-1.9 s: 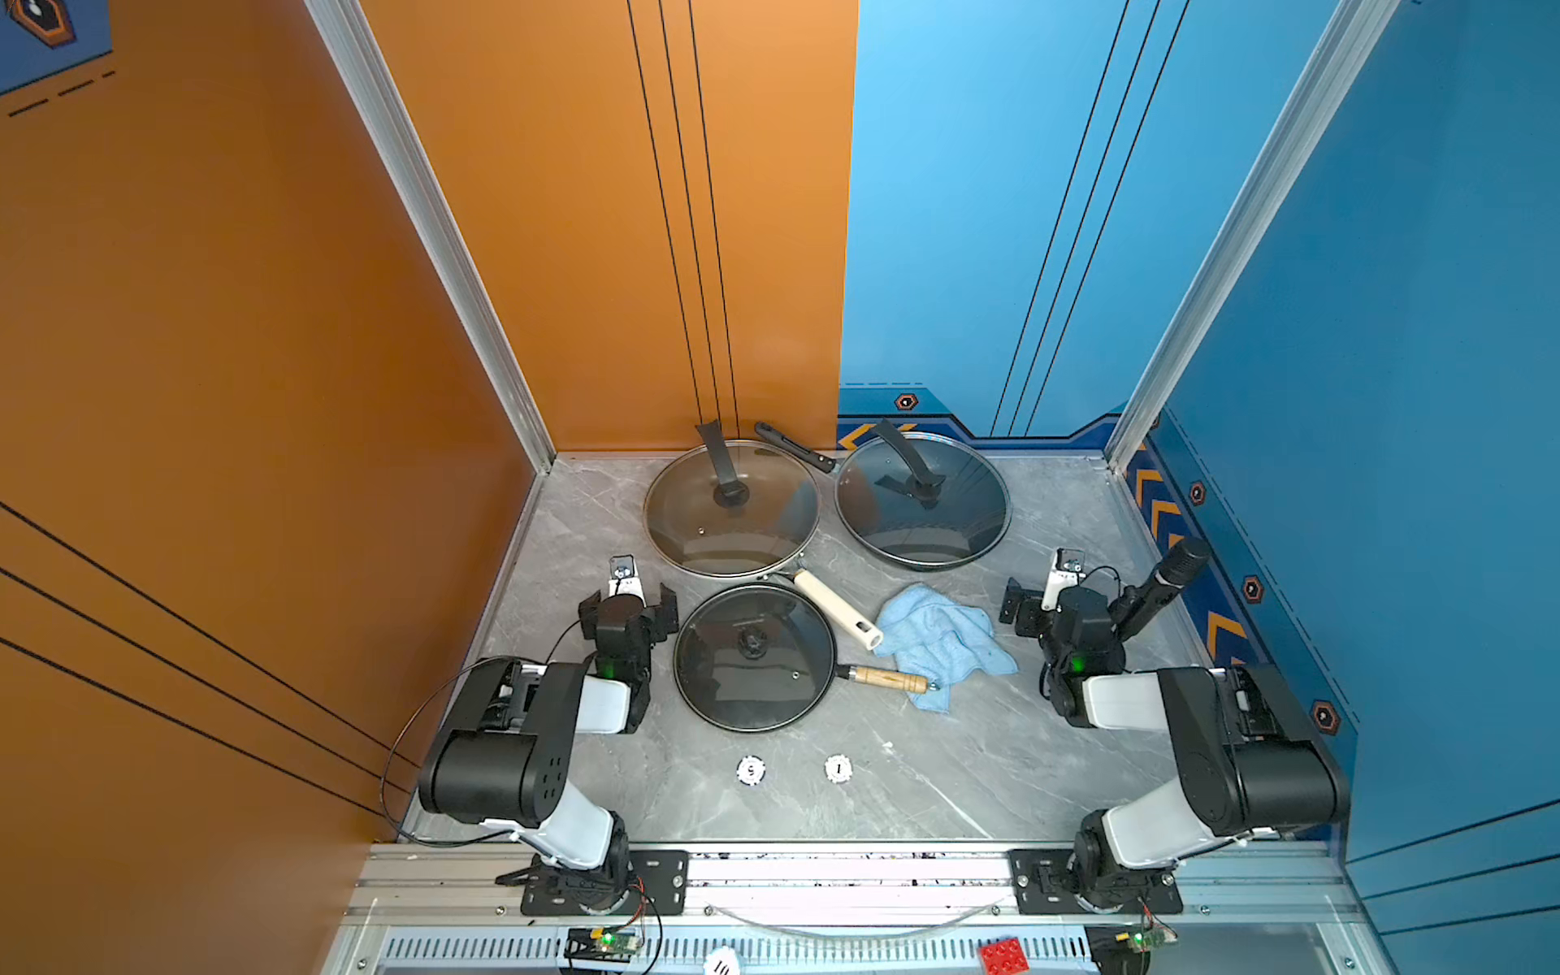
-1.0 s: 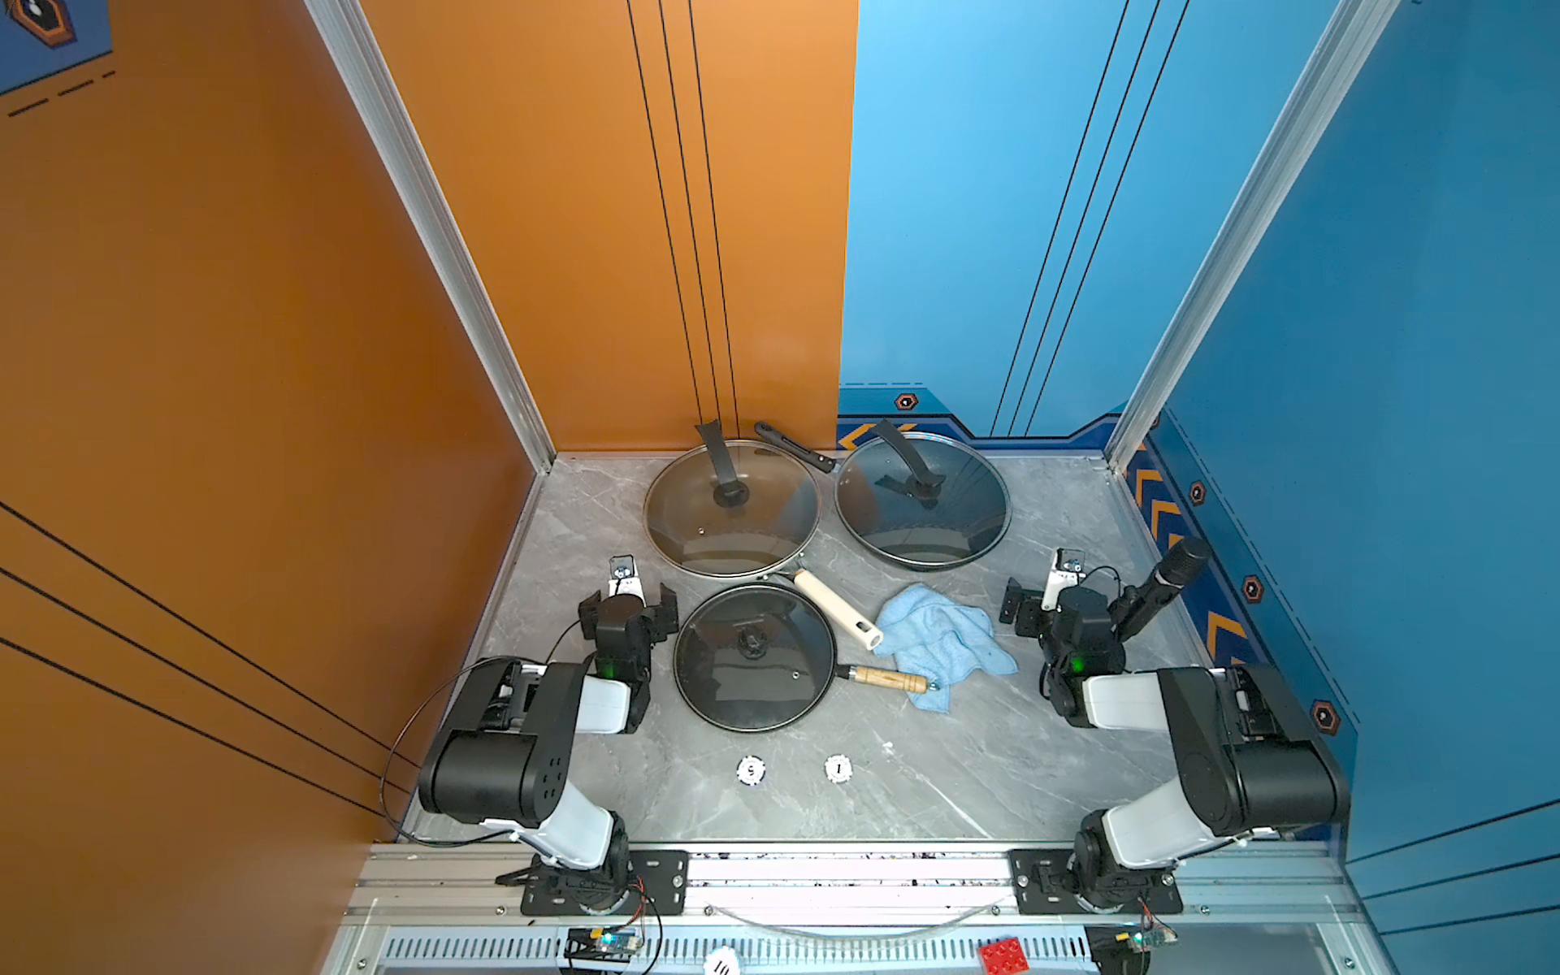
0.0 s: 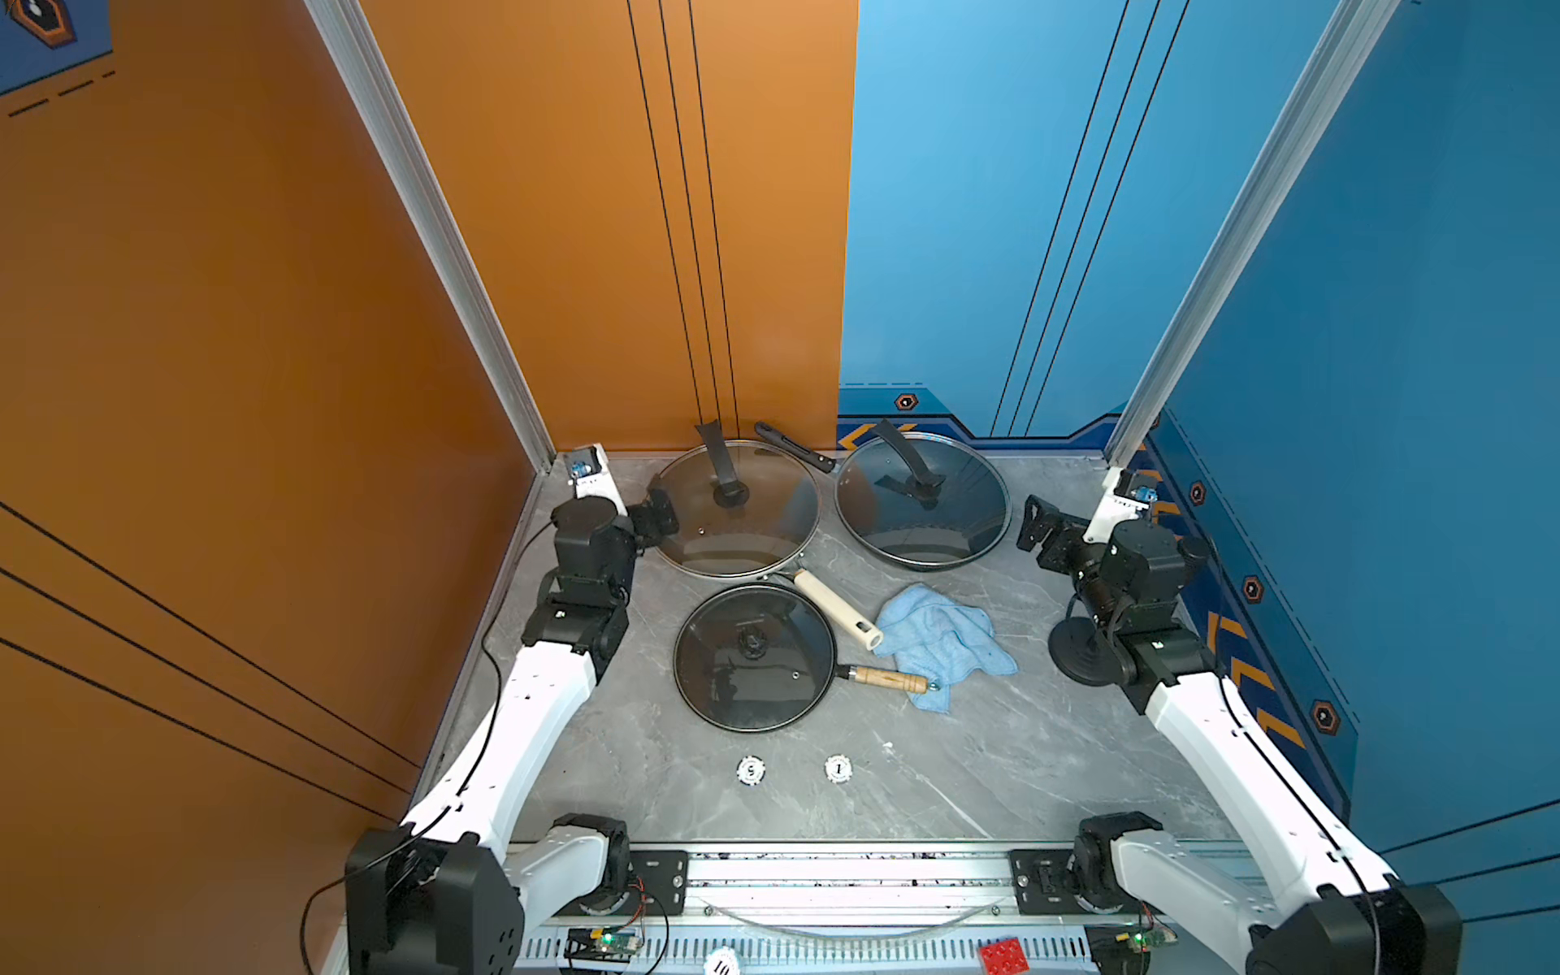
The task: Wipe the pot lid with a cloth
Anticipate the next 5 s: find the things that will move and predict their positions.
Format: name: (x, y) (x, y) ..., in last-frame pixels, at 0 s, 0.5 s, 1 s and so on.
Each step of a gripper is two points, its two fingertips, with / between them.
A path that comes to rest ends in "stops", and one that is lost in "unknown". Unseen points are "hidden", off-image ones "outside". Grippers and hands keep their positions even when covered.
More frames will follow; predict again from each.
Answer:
light blue cloth: (941, 641) (941, 641) (941, 641) (941, 641) (939, 641) (940, 638) (943, 631) (971, 592) (999, 553) (1026, 514) (1026, 513)
robot's left gripper: (595, 493)/(660, 479) (743, 498)/(803, 483) (764, 496)/(815, 477) (734, 480)/(796, 471) (694, 493)/(760, 485) (658, 494)/(727, 482) (660, 500)/(725, 489) (681, 496)/(739, 490) (712, 484)/(754, 481) (708, 484)/(738, 476) (712, 482)/(728, 476)
robot's right gripper: (1028, 500)/(1091, 518) (909, 504)/(952, 527) (932, 498)/(986, 526) (931, 593)/(994, 601) (911, 636)/(966, 634) (909, 633)/(941, 631) (947, 602)/(950, 603) (1006, 514)/(1010, 515) (1034, 509)/(1039, 510) stops

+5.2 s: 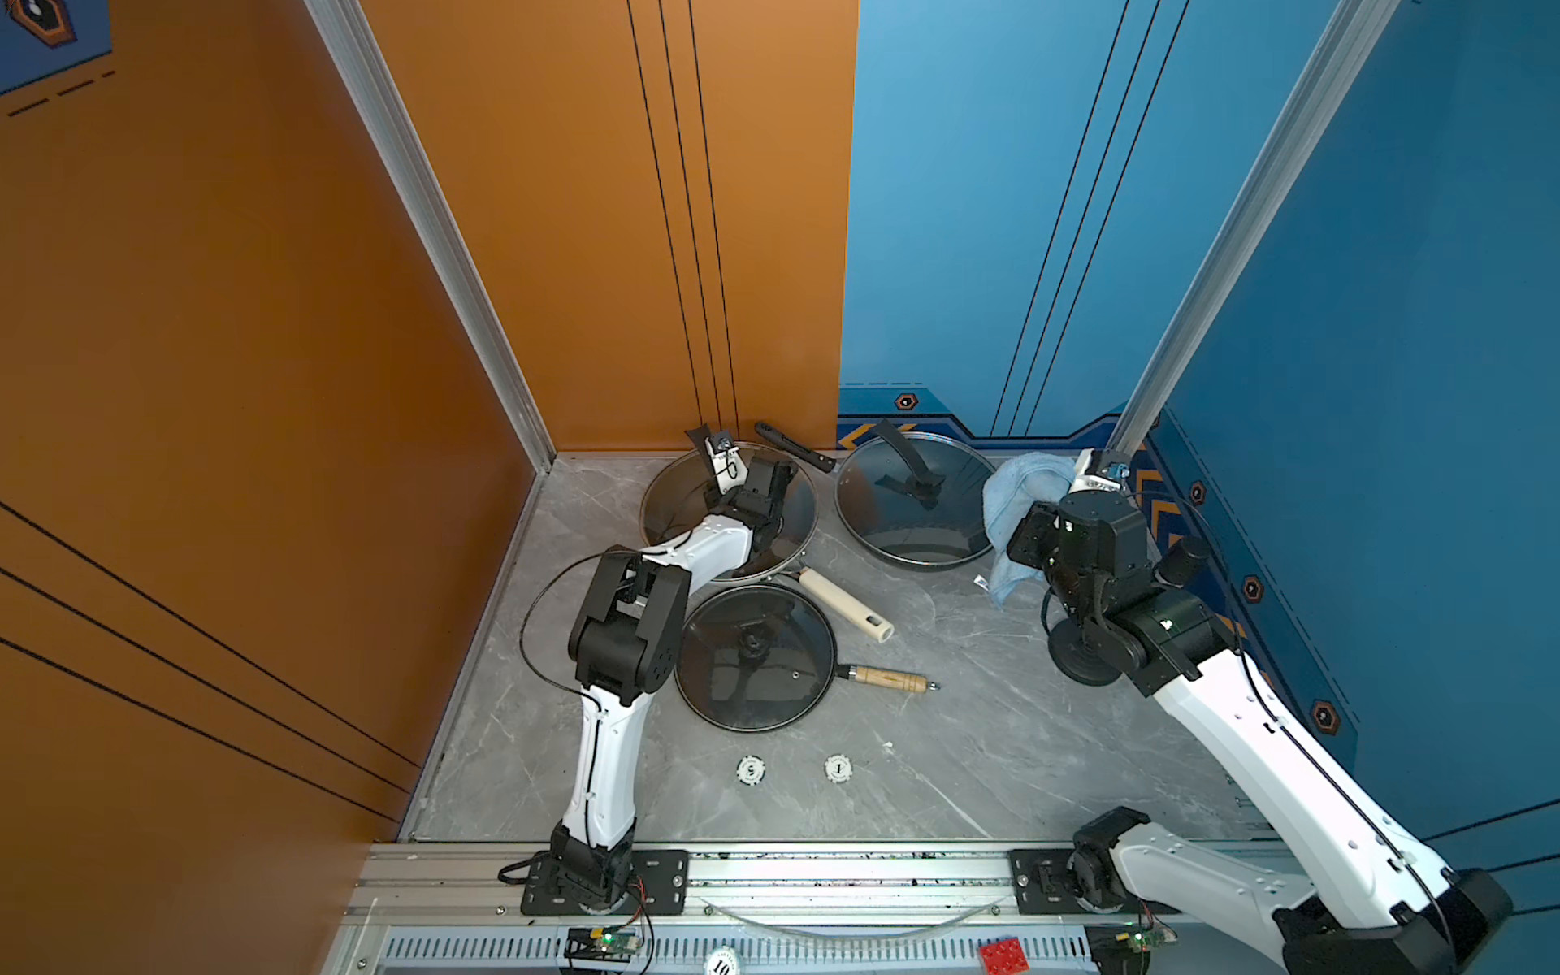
glass pot lid with black handle: (726, 509) (702, 502) (723, 461) (751, 429) (774, 410) (775, 400) (773, 400) (777, 388) (783, 374) (789, 366) (795, 381)
light blue cloth: (1026, 512) (1002, 500) (894, 457) (803, 433) (762, 423) (774, 413) (816, 441) (822, 456) (819, 468) (816, 470) (813, 430)
robot's left gripper: (711, 483)/(727, 477) (681, 465)/(700, 458) (681, 476)/(690, 460) (743, 401)/(737, 383) (783, 415)/(775, 398) (781, 383)/(771, 367) (782, 390)/(772, 374) (795, 378)/(786, 362) (789, 360)/(779, 343) (799, 355)/(789, 339) (801, 377)/(792, 361)
robot's right gripper: (1035, 508)/(1039, 509) (1008, 492)/(1012, 493) (906, 414)/(909, 415) (828, 415)/(830, 416) (757, 412)/(759, 412) (776, 360)/(779, 360) (835, 426)/(838, 426) (816, 316)/(818, 316) (759, 426)/(762, 426) (830, 451)/(832, 451) (849, 406)/(852, 407)

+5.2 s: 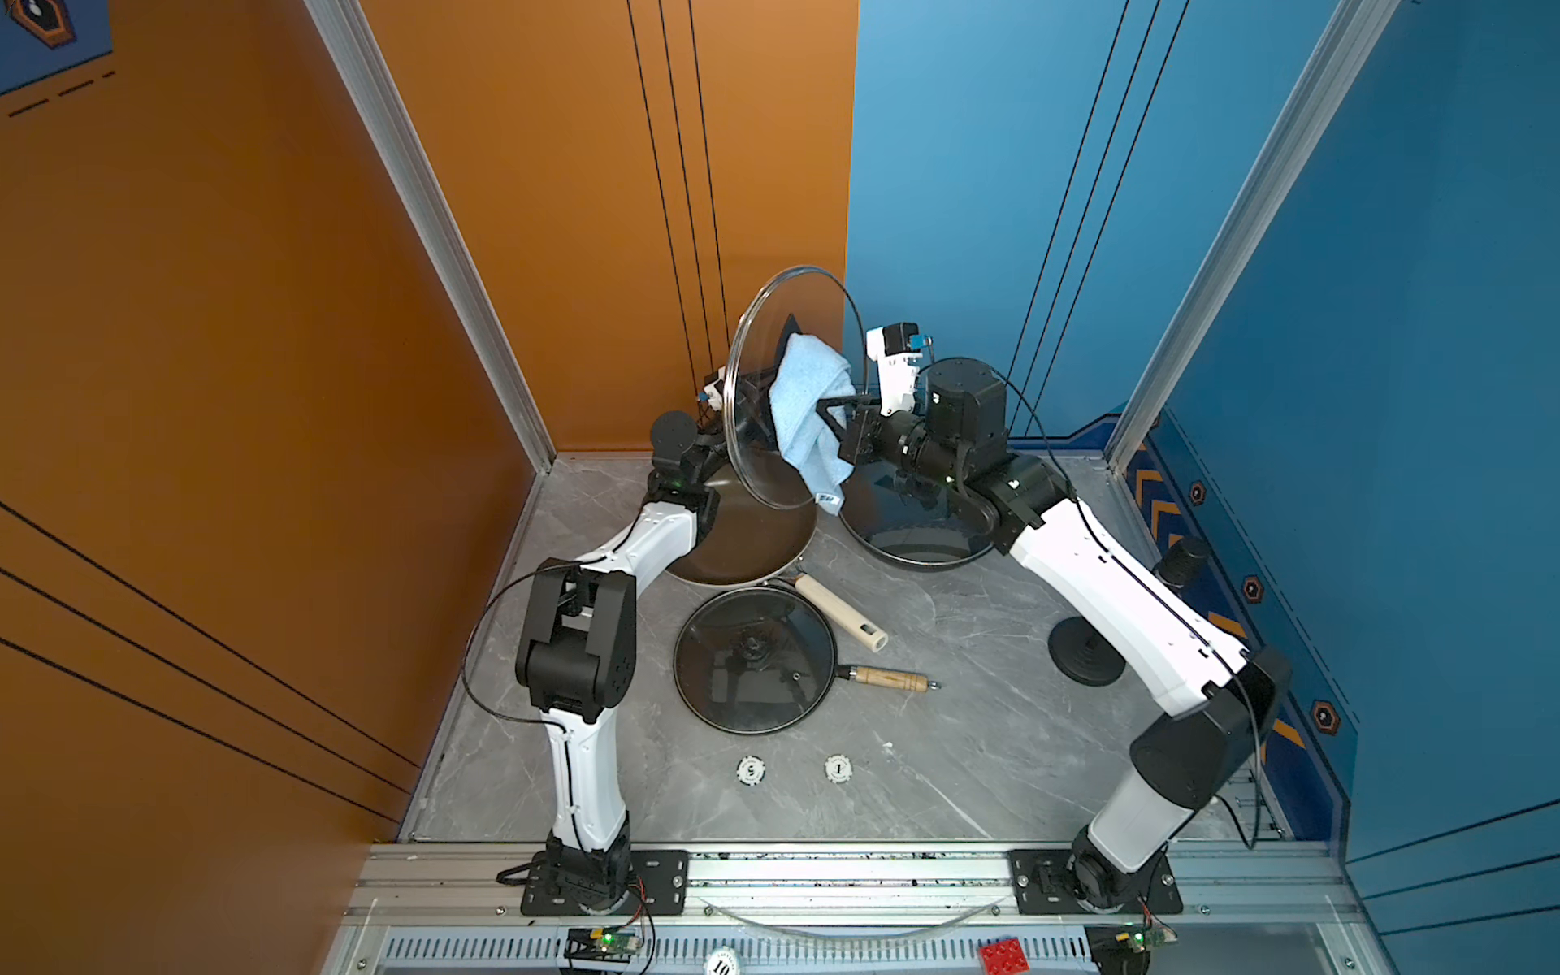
light blue cloth: (812, 414) (780, 430) (796, 395) (842, 399) (832, 421) (794, 417) (804, 383) (870, 358) (877, 436) (820, 473) (784, 478)
robot's left gripper: (803, 377)/(794, 362) (810, 374)/(801, 358) (826, 389)/(817, 372) (824, 393)/(817, 376) (818, 391)/(811, 375) (820, 382)/(812, 365) (819, 382)/(814, 366) (829, 393)/(825, 377) (828, 394)/(824, 378) (817, 386)/(814, 370) (813, 367)/(809, 352)
robot's right gripper: (821, 406)/(824, 406) (763, 440)/(766, 439) (764, 369)/(767, 368) (852, 352)/(855, 352) (861, 421)/(864, 422) (786, 402)/(789, 401) (790, 359)/(793, 359) (868, 337)/(870, 337) (873, 414)/(876, 414) (809, 465)/(812, 465) (773, 452)/(775, 452)

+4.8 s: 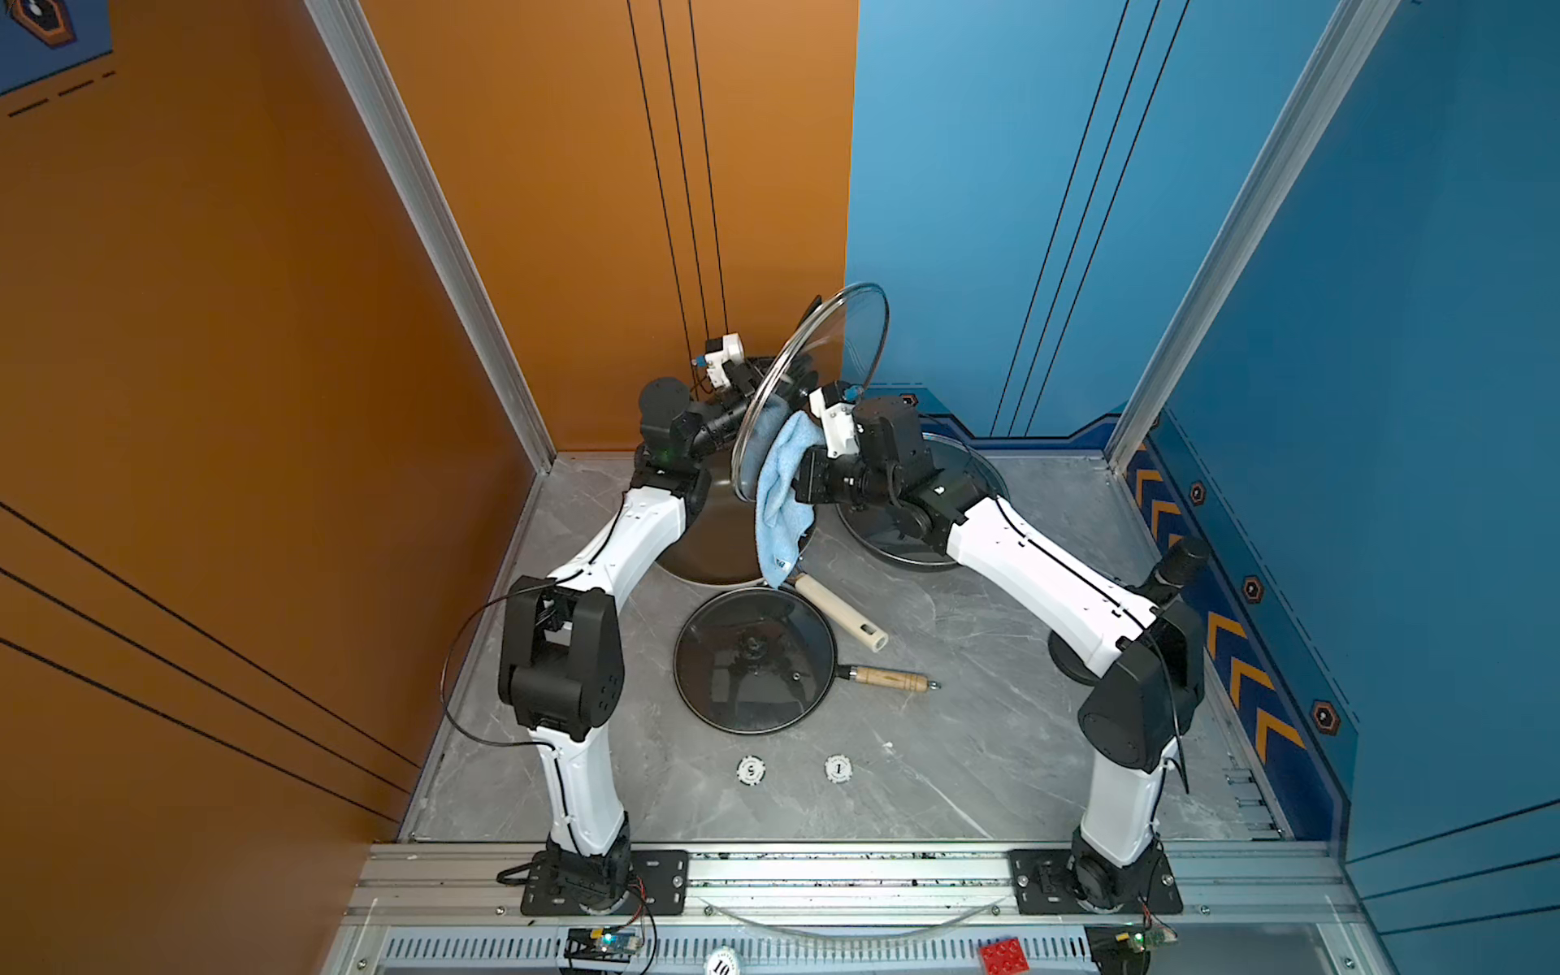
glass pot lid with black handle: (809, 392) (809, 390) (814, 414) (821, 422) (824, 427) (812, 414) (807, 395) (809, 397) (812, 407) (806, 409) (799, 407)
light blue cloth: (785, 495) (782, 453) (819, 405) (849, 417) (858, 438) (787, 495) (790, 434) (826, 385) (817, 470) (817, 428) (805, 442)
robot's left gripper: (814, 372)/(810, 357) (814, 370)/(810, 355) (824, 403)/(825, 387) (830, 412)/(832, 397) (830, 414)/(833, 400) (812, 394)/(814, 380) (807, 377)/(808, 362) (808, 383)/(810, 368) (811, 385)/(813, 371) (803, 390)/(805, 376) (778, 379)/(780, 364)
robot's right gripper: (777, 468)/(780, 469) (772, 421)/(775, 421) (809, 370)/(811, 370) (877, 345)/(880, 346) (869, 414)/(871, 415) (780, 469)/(783, 469) (781, 399)/(784, 399) (819, 355)/(822, 355) (813, 446)/(816, 447) (814, 419)/(816, 420) (761, 410)/(764, 410)

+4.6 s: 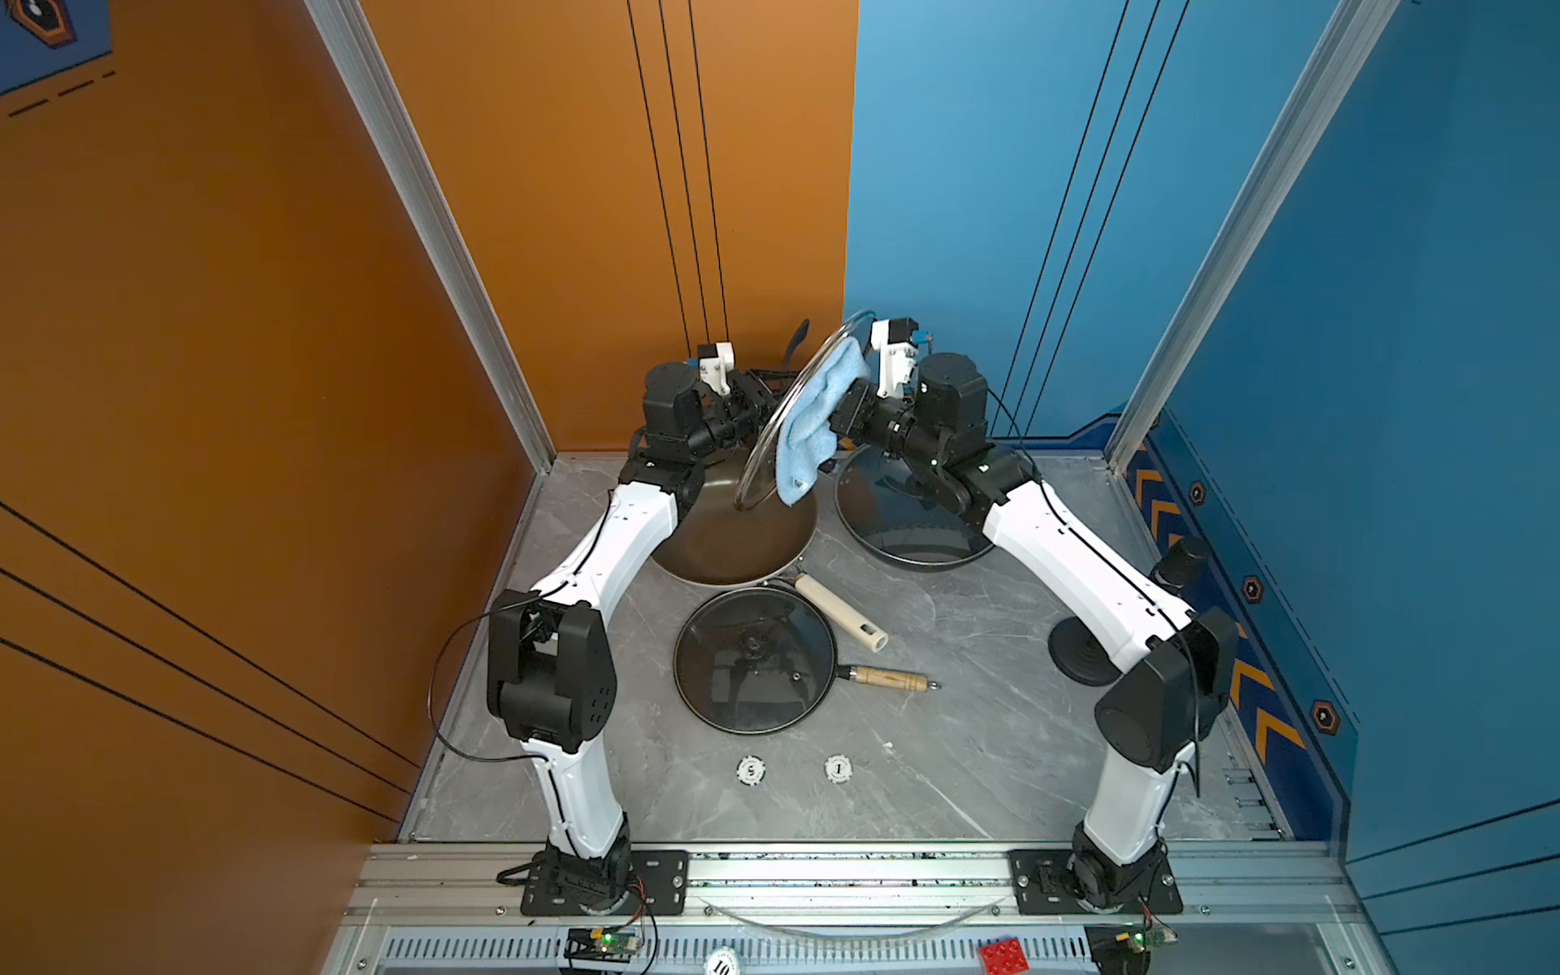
glass pot lid with black handle: (804, 409) (797, 406) (790, 403) (785, 402) (780, 395) (785, 409) (793, 416) (821, 467) (810, 477) (789, 472) (797, 492)
light blue cloth: (817, 419) (802, 448) (788, 476) (789, 457) (787, 400) (824, 392) (825, 440) (921, 419) (921, 443) (882, 484) (890, 480)
robot's left gripper: (801, 389)/(803, 375) (777, 379)/(779, 364) (778, 367)/(778, 352) (773, 381)/(773, 366) (774, 378)/(775, 363) (782, 389)/(785, 375) (790, 383)/(794, 370) (808, 420)/(823, 414) (820, 435)/(842, 443) (805, 417)/(828, 425) (815, 446)/(836, 455)
robot's right gripper: (810, 390)/(812, 391) (756, 426)/(758, 426) (758, 471)/(760, 471) (806, 439)/(808, 440) (781, 368)/(783, 368) (829, 353)/(831, 354) (815, 406)/(817, 407) (914, 413)/(917, 414) (984, 397)/(987, 398) (850, 483)/(852, 483) (882, 458)/(885, 459)

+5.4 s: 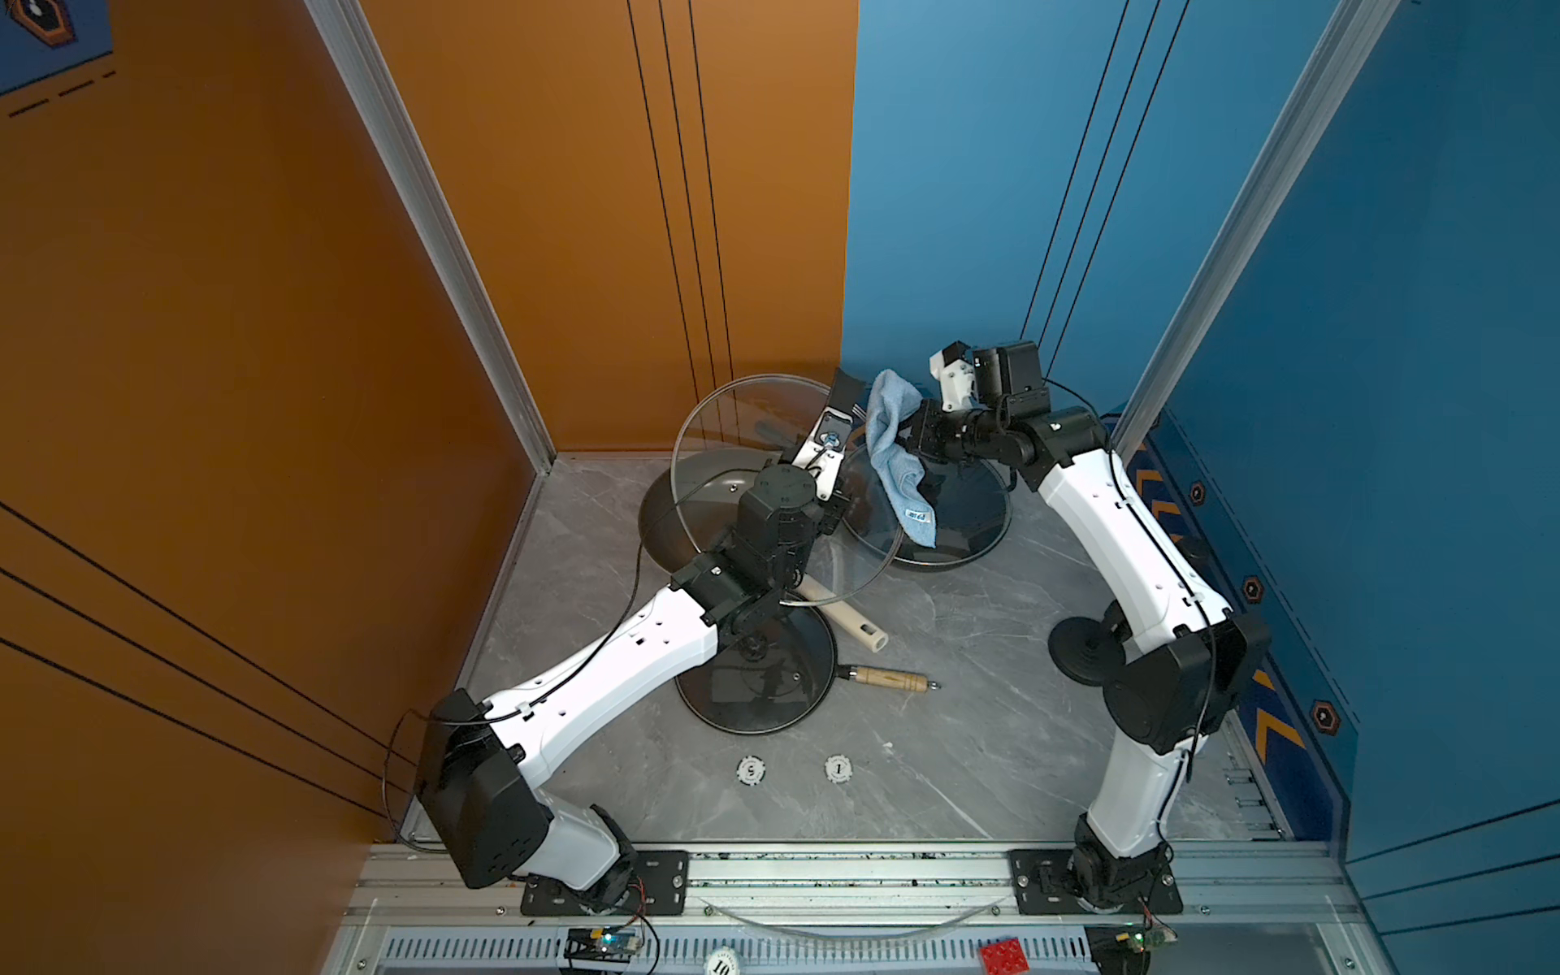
glass pot lid with black handle: (790, 490) (797, 492) (807, 509) (780, 483) (758, 452) (753, 446) (753, 446) (759, 453) (769, 466) (786, 479) (824, 500)
light blue cloth: (897, 456) (860, 434) (885, 439) (865, 500) (810, 522) (825, 505) (859, 480) (870, 474) (865, 480) (886, 471) (924, 446)
robot's left gripper: (810, 442)/(832, 452) (818, 443)/(840, 453) (826, 457)/(848, 468) (791, 425)/(814, 431) (753, 398)/(776, 397) (731, 400)/(753, 396) (753, 398)/(777, 398) (764, 398)/(788, 402) (791, 413)/(814, 418) (807, 429)/(830, 437) (843, 450)/(864, 462)
robot's right gripper: (891, 435)/(893, 436) (835, 413)/(837, 415) (877, 424)/(880, 425) (869, 483)/(873, 483) (806, 509)/(809, 508) (799, 496)/(802, 496) (872, 468)/(876, 468) (929, 425)/(933, 425) (878, 443)/(882, 443) (877, 449)/(881, 449) (899, 429)/(902, 429)

